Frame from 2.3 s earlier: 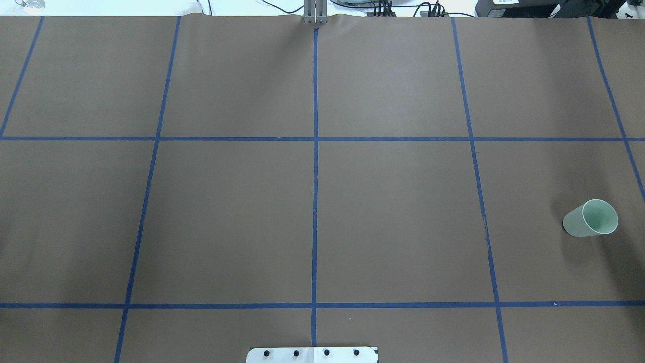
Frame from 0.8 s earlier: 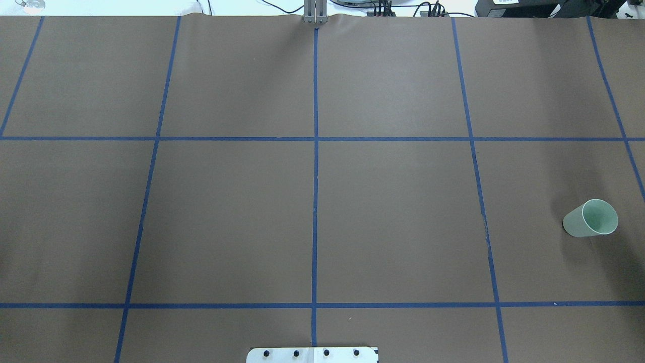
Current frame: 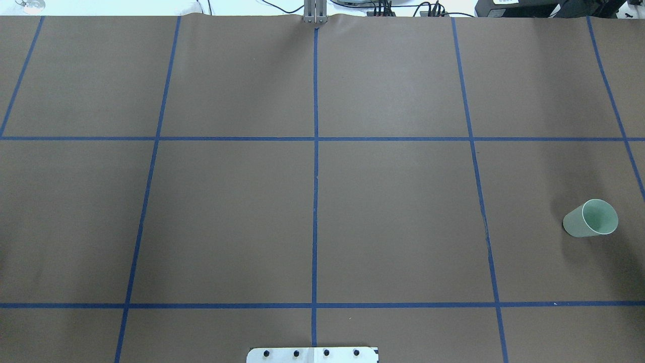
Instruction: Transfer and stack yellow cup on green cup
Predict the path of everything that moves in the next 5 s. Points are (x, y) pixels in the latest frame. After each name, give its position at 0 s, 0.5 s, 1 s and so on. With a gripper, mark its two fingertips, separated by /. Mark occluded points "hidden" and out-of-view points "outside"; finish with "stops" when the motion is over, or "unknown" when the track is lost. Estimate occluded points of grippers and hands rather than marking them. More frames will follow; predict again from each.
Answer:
yellow cup: hidden hidden hidden hidden hidden (108, 14) (154, 44) (230, 95) (306, 145) (314, 151) (314, 152)
left gripper: outside outside outside outside outside (105, 6)/(137, 22) (153, 35)/(180, 57) (233, 84)/(252, 115) (313, 133)/(323, 173) (321, 139)/(331, 179) (321, 140)/(331, 180)
right gripper: outside outside outside outside outside outside outside outside (551, 69)/(586, 77) (497, 83)/(534, 94) (436, 100)/(476, 114)

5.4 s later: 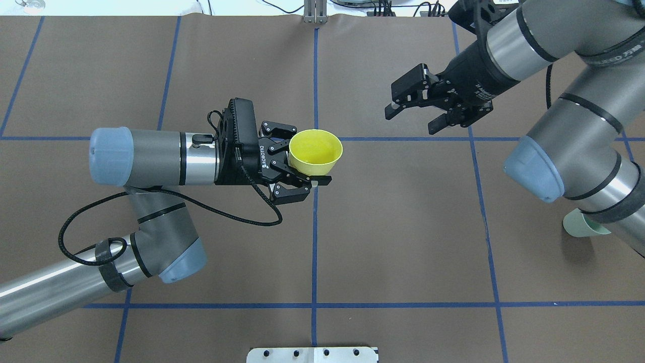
yellow cup: (314, 153) (312, 157) (311, 158) (310, 159) (312, 159) (313, 158) (313, 158) (316, 157) (329, 150) (355, 131) (418, 116)
left gripper: (321, 140)/(331, 180) (320, 142)/(324, 181) (319, 142)/(323, 182) (318, 143)/(322, 184) (320, 142)/(325, 183) (322, 141)/(327, 183) (322, 140)/(327, 183) (321, 139)/(326, 185) (316, 138)/(326, 189) (312, 137)/(323, 186) (291, 134)/(303, 175)
right gripper: (387, 113)/(430, 129) (337, 144)/(383, 157) (315, 157)/(364, 168) (314, 160)/(363, 171) (315, 161)/(364, 171) (317, 162)/(361, 171) (322, 164)/(350, 169) (331, 164)/(338, 166) (342, 155)/(349, 157) (368, 137)/(375, 139) (432, 121)/(438, 123)

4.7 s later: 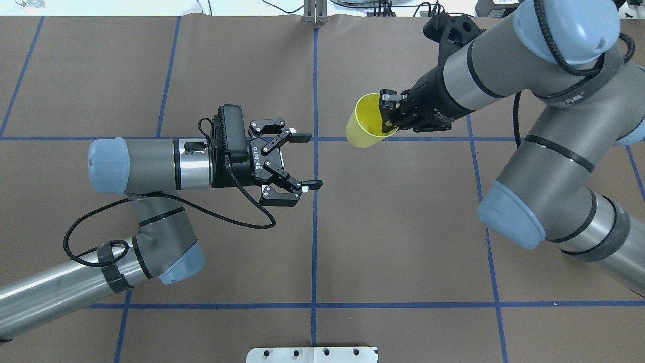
yellow cup: (371, 120) (457, 112) (542, 104) (626, 96) hidden hidden hidden hidden (639, 149) (625, 185) (623, 195)
left gripper: (310, 136)/(321, 185) (275, 133)/(288, 168) (239, 130)/(254, 151) (203, 127)/(220, 135) (137, 120)/(153, 129) (44, 108)/(57, 118) (0, 101)/(3, 110) outside outside outside outside
right gripper: (384, 127)/(391, 129) (471, 116)/(476, 118) (558, 105)/(562, 107) (643, 94)/(644, 97) outside outside outside outside outside (641, 186)/(644, 189) (637, 197)/(643, 200)

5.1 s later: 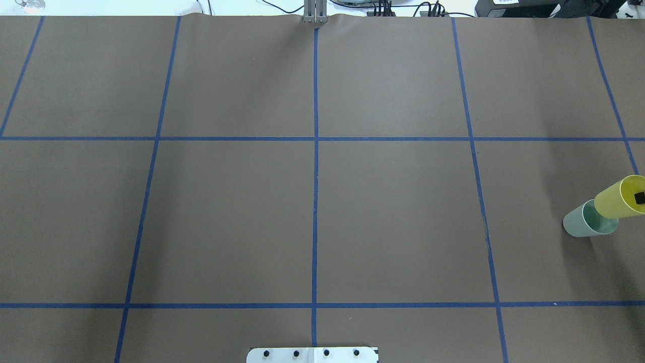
yellow cup: (622, 197) (618, 199) (612, 202) (603, 210) (598, 214) stops
right gripper: (636, 199)/(643, 202) (632, 200)/(640, 203) (626, 200)/(640, 204) (619, 198)/(643, 205) outside outside outside outside outside outside outside

